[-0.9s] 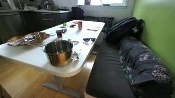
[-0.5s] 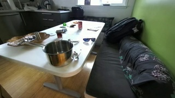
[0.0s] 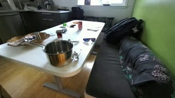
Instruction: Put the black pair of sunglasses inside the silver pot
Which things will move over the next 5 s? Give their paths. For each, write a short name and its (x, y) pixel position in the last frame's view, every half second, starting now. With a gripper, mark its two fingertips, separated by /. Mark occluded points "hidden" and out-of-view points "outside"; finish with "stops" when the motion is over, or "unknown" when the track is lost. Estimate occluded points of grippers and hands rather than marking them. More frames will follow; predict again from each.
black sunglasses with blue lenses: (89, 40) (89, 40) (89, 40) (89, 40) (89, 40) (89, 40) (89, 40) (90, 38) (90, 29) (86, 23) (82, 22)
gripper: outside (71, 16)/(67, 15) (82, 19)/(79, 17) (90, 26)/(88, 24) (90, 27)/(88, 24) (91, 37)/(90, 33) (93, 40)/(92, 37) (91, 39)/(91, 39) (92, 30)/(92, 30) (86, 22)/(85, 22) (83, 21)/(83, 21)

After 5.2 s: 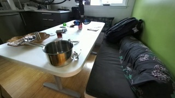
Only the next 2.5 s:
black sunglasses with blue lenses: (82, 22) (66, 28) (51, 41) (56, 42) (59, 45) (58, 52)
gripper: (83, 21)/(83, 21) (63, 25)/(63, 26) (48, 39)/(49, 40) (53, 38)/(54, 38) (60, 44)/(60, 44) (59, 44)/(62, 45)

